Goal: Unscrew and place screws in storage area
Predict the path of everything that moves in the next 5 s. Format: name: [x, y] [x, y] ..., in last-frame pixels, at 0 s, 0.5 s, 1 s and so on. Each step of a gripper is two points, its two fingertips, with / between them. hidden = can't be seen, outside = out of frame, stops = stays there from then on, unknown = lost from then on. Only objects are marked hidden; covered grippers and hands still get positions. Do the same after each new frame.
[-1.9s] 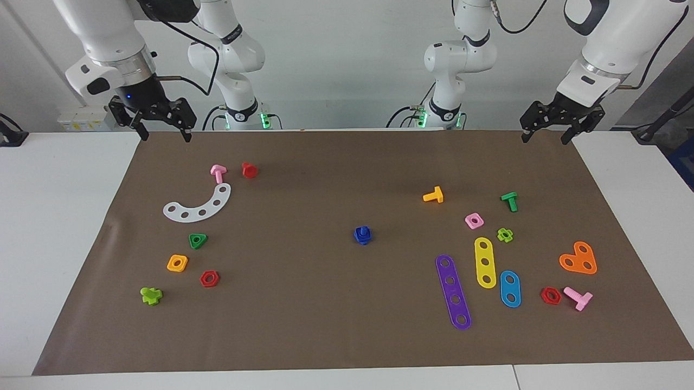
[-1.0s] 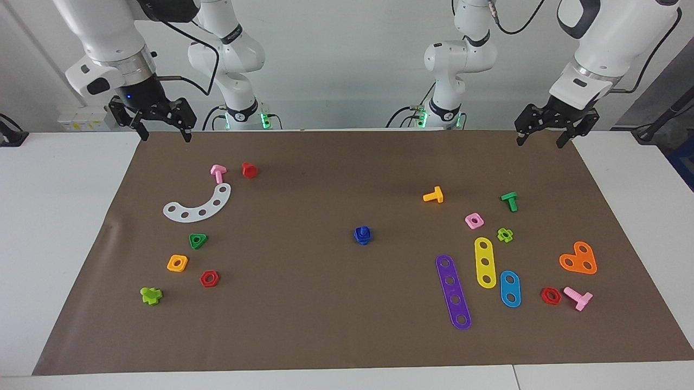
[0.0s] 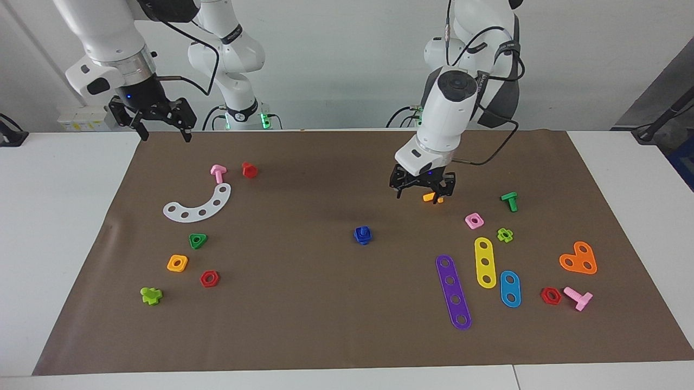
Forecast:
robot's left gripper: [401, 196]/[434, 201] [363, 215]/[394, 219] [352, 225]/[382, 228] [352, 228]/[381, 231] [352, 230]/[380, 233] [356, 232]/[375, 234] [356, 232]/[375, 234] [356, 235]/[376, 236] [354, 236]/[374, 237] [357, 237]/[372, 237] [359, 231]/[374, 231]

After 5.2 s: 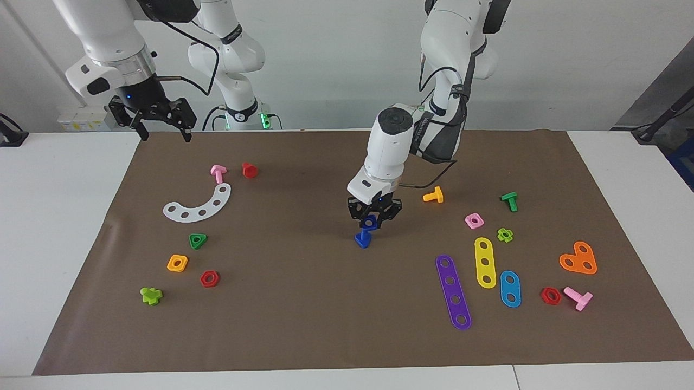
blue square nut: [370, 222] [389, 220] [449, 231] [450, 238] stops
blue triangular-head screw: [363, 238] [363, 238] [363, 238] [363, 238] [363, 238] [363, 238] [363, 238] [363, 238] [363, 238] [360, 239] [337, 241]
robot's left gripper: [362, 225]/[378, 226] [408, 226]/[423, 225] [447, 235]/[461, 234] [446, 236]/[465, 236] [464, 212]/[495, 212] [520, 160]/[558, 162] [543, 129]/[585, 130] [538, 130]/[579, 131] stops
robot's right gripper: [146, 137]/[186, 138] [146, 137]/[186, 138] [146, 137]/[187, 138] [212, 166]/[250, 165] [323, 214]/[355, 212] [356, 240]/[386, 239] [354, 242]/[375, 240] [355, 241]/[372, 240] [357, 242]/[369, 240] stops

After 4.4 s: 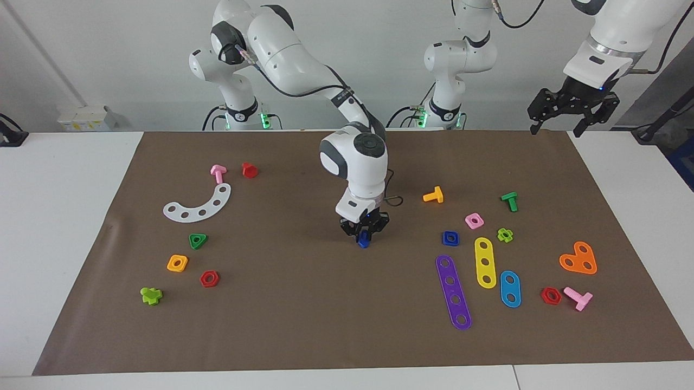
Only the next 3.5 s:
blue triangular-head screw: [363, 238] [341, 241] [318, 243] [273, 245] [220, 246] stops
robot's right gripper: [358, 241]/[369, 239] [360, 240]/[366, 239] [354, 241]/[360, 240] [246, 244]/[253, 243] [212, 247]/[219, 246] [210, 245]/[223, 244] [177, 226]/[213, 225] [139, 159]/[178, 164]

